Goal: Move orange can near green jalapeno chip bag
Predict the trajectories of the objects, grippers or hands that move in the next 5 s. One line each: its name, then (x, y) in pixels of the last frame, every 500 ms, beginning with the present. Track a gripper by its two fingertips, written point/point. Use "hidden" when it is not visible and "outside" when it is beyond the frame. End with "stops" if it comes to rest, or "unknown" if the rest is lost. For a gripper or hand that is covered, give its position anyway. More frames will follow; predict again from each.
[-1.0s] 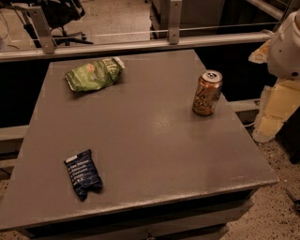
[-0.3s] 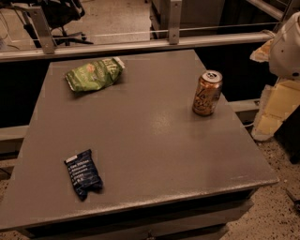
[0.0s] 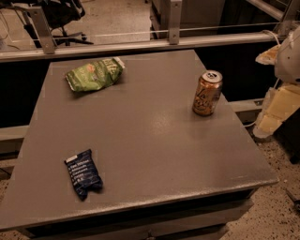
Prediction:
orange soda can: (207, 93) (207, 93) (207, 93) (207, 93) (207, 93) (204, 84) (205, 74) (202, 67) (187, 66) (165, 66) (148, 64)
robot gripper: (259, 135)/(257, 60) (247, 129)/(252, 64) (232, 124)/(244, 69) (213, 119)/(225, 73) (196, 112)/(209, 75) (188, 95)/(197, 76) (189, 85)/(199, 66) (186, 78)/(195, 60) (172, 76)/(181, 59) (151, 75)/(159, 58) (134, 74)/(142, 57)

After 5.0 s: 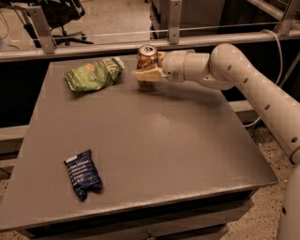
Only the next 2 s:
orange soda can: (148, 64) (139, 64) (130, 65) (131, 67) (131, 67)
robot gripper: (134, 74)/(142, 57) (125, 73)/(132, 57) (116, 73)/(124, 57) (117, 82)/(134, 51) (132, 85)/(154, 46)

